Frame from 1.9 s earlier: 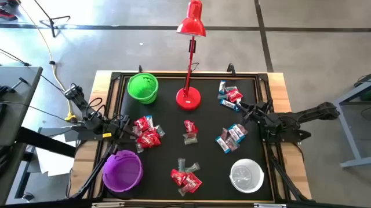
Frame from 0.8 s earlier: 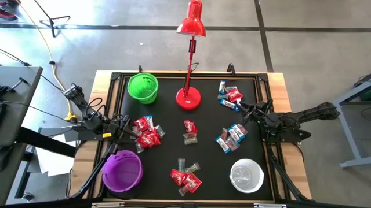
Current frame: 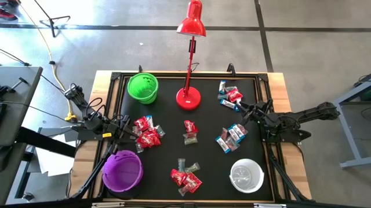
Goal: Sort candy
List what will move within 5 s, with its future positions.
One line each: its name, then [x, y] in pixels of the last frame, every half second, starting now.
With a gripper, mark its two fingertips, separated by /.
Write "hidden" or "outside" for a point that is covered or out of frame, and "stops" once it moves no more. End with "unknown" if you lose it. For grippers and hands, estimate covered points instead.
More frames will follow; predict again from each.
right gripper: [237, 103]/[242, 125] [237, 103]/[242, 125] [237, 103]/[242, 125] [237, 103]/[242, 125] [237, 103]/[242, 124] [239, 101]/[243, 123] [239, 101]/[243, 122] [236, 103]/[245, 122] [245, 95]/[254, 114] [252, 89]/[262, 108] [249, 90]/[260, 109]

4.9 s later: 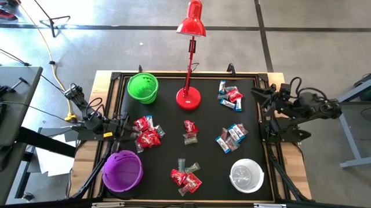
left gripper: [140, 133]/[138, 138] [140, 117]/[138, 122] [136, 112]/[134, 116] [129, 106]/[128, 110] [125, 99]/[123, 103] [129, 94]/[129, 99] [133, 94]/[135, 100] [139, 92]/[140, 98] [137, 78]/[140, 84] [136, 67]/[139, 72] [134, 55]/[139, 60]
right gripper: [251, 90]/[262, 109] [241, 92]/[251, 110] [237, 96]/[247, 114] [237, 94]/[248, 112] [239, 92]/[249, 109] [242, 95]/[244, 115] [242, 95]/[240, 113] [239, 96]/[236, 112] [238, 97]/[233, 111] [237, 99]/[233, 110] [237, 101]/[234, 109]

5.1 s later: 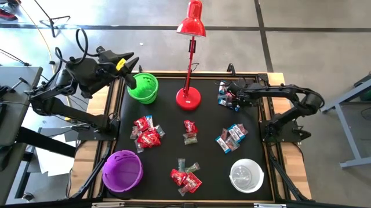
blue and white candy packet: [238, 105] [238, 106] [239, 107] [241, 122] [243, 145] [245, 169] [244, 178] [242, 178] [240, 178] stops
left gripper: [134, 53]/[139, 58] [134, 53]/[140, 58] [134, 55]/[139, 60] [135, 57]/[140, 63] [136, 61]/[141, 66] [138, 64]/[142, 69] [138, 65]/[142, 70] [138, 65]/[142, 70] [138, 65]/[142, 70] [137, 64]/[142, 68] [136, 62]/[141, 66]
right gripper: [237, 101]/[234, 109] [238, 104]/[235, 108] [240, 105]/[237, 107] [243, 119]/[239, 121] [245, 142]/[242, 144] [248, 166]/[244, 167] [246, 164]/[244, 168] [242, 147]/[241, 154] [237, 129]/[238, 139] [234, 115]/[234, 126] [233, 104]/[230, 113]

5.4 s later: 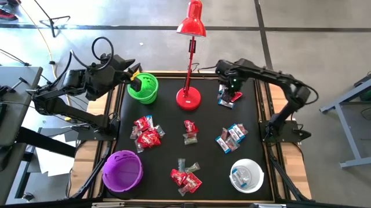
blue and white candy packet: [226, 103] [226, 103] [226, 104] [227, 105] [228, 105] [228, 106] [229, 115] [229, 142] [242, 171] [243, 175] [241, 176]
left gripper: [135, 60]/[140, 64] [129, 59]/[134, 63] [125, 57]/[130, 61] [124, 57]/[130, 61] [124, 58]/[130, 61] [125, 58]/[130, 61] [125, 57]/[130, 61] [123, 58]/[129, 61] [125, 61]/[130, 64] stops
right gripper: [231, 94]/[226, 102] [230, 97]/[222, 105] [229, 102]/[224, 108] [229, 102]/[225, 108] [230, 103]/[227, 107] [231, 103]/[228, 106] [233, 112]/[230, 115] [232, 138]/[229, 141] [245, 167]/[242, 169] [250, 172]/[243, 175] [249, 165]/[240, 169]

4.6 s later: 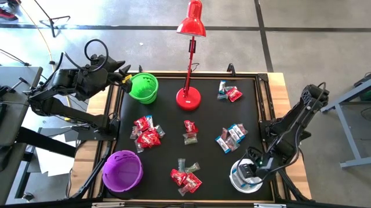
left gripper: [125, 61]/[130, 65] [126, 62]/[132, 66] [128, 62]/[134, 66] [126, 57]/[132, 60] [123, 53]/[129, 56] [110, 48]/[117, 51] [98, 43]/[105, 45] [93, 40]/[101, 43] [89, 39]/[97, 42] stops
right gripper: [250, 172]/[242, 175] [249, 164]/[240, 168] [235, 136]/[232, 145] [231, 109]/[229, 118] [226, 89]/[226, 99] [223, 87]/[227, 94] [221, 88]/[228, 93] [220, 90]/[227, 93] [221, 91]/[226, 92] [222, 91]/[225, 92] [224, 87]/[227, 88]

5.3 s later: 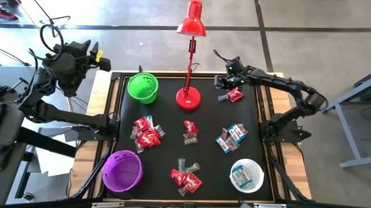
left gripper: [90, 40]/[97, 42] [104, 45]/[110, 48] [117, 50]/[123, 54] [128, 54]/[133, 58] [128, 54]/[133, 58] [129, 54]/[133, 58] [132, 58]/[136, 62] [136, 64]/[140, 68] [137, 68]/[141, 73] [138, 72]/[143, 76] [138, 64]/[142, 69]
right gripper: [225, 84]/[228, 85] [235, 113]/[235, 114] [244, 143]/[242, 144] [252, 166]/[248, 167] [251, 168]/[245, 170] [251, 169]/[243, 172] [243, 160]/[237, 166] [231, 144]/[228, 154] [223, 125]/[225, 134] [226, 101]/[228, 109] [233, 101]/[231, 110]

